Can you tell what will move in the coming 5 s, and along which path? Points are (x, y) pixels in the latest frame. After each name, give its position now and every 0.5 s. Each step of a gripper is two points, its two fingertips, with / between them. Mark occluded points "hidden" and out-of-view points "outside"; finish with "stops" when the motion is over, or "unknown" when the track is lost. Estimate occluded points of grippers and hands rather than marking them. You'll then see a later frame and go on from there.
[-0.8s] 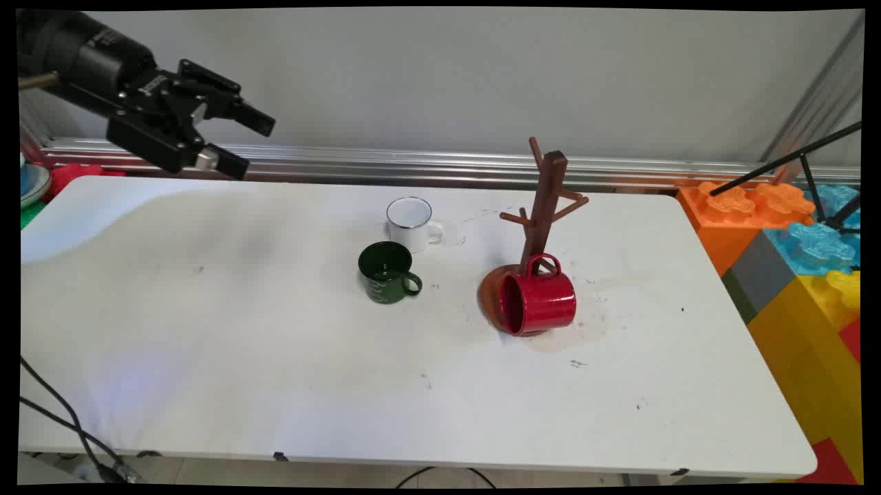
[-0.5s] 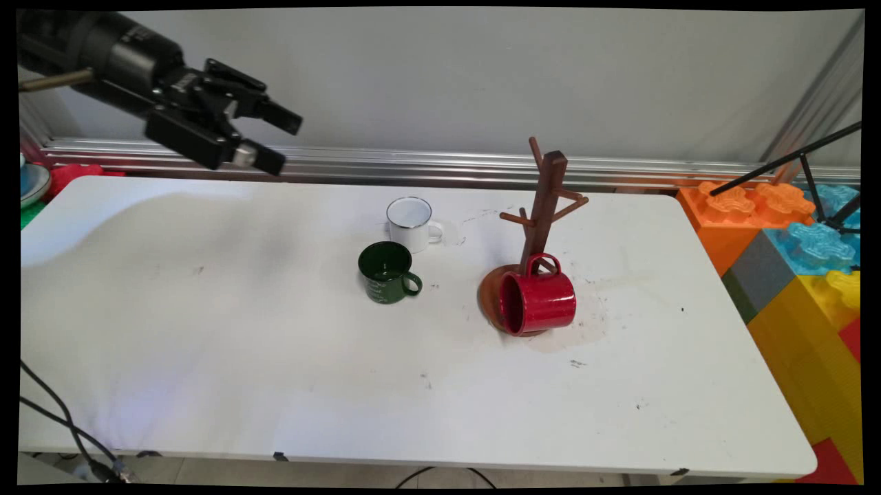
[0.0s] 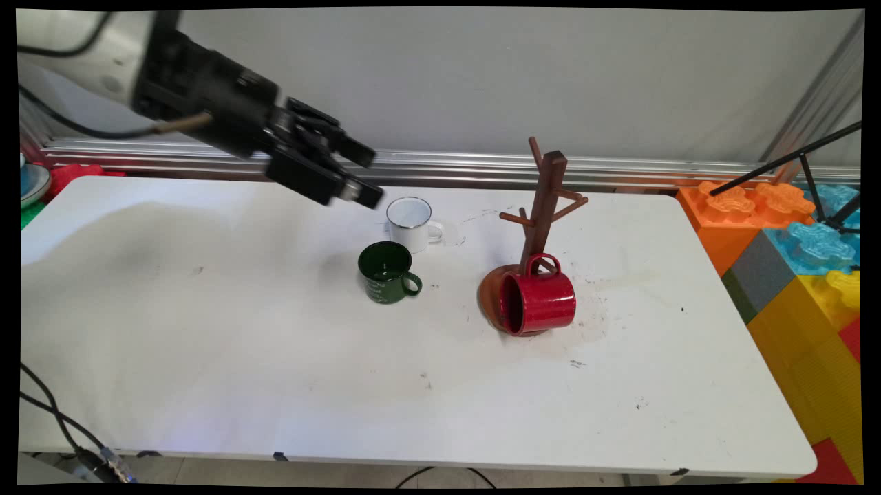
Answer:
black robot gripper: (380, 199)/(373, 159) (436, 241)/(416, 200) (468, 273)/(441, 234) (490, 301)/(457, 266) (511, 321)/(476, 287) (531, 331)/(498, 298) (548, 335)/(516, 302) (560, 336)/(528, 302) (563, 332)/(538, 306) (561, 327)/(549, 312) (563, 326)/(557, 319)

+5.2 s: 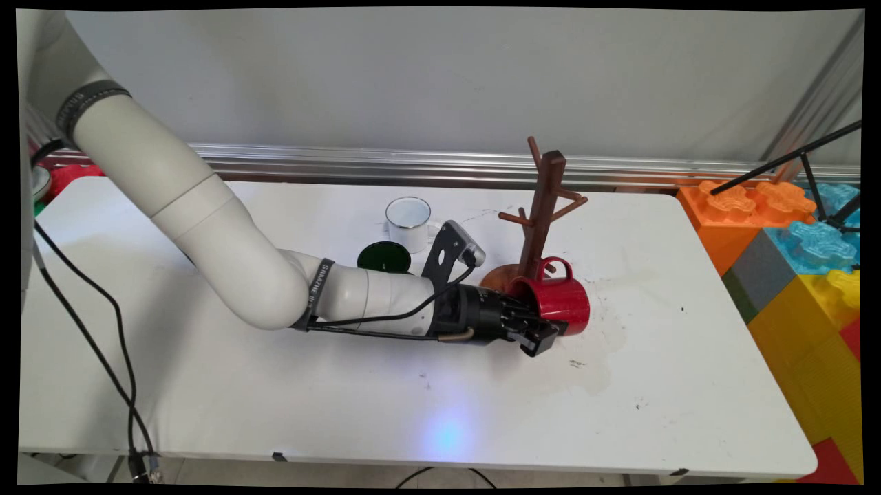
red mug: (552, 304) (562, 311) (560, 319) (540, 309) (519, 299) (490, 282) (457, 269) (416, 269) (402, 278) (394, 296) (404, 307)
black robot gripper: (566, 329)/(560, 322) (574, 336)/(568, 329) (570, 346)/(566, 338) (549, 339)/(545, 331) (525, 331)/(523, 323) (491, 317)/(489, 309) (452, 303)/(452, 295) (406, 301)/(408, 293) (390, 309)/(393, 301) (385, 328)/(387, 320) (394, 338)/(396, 329)

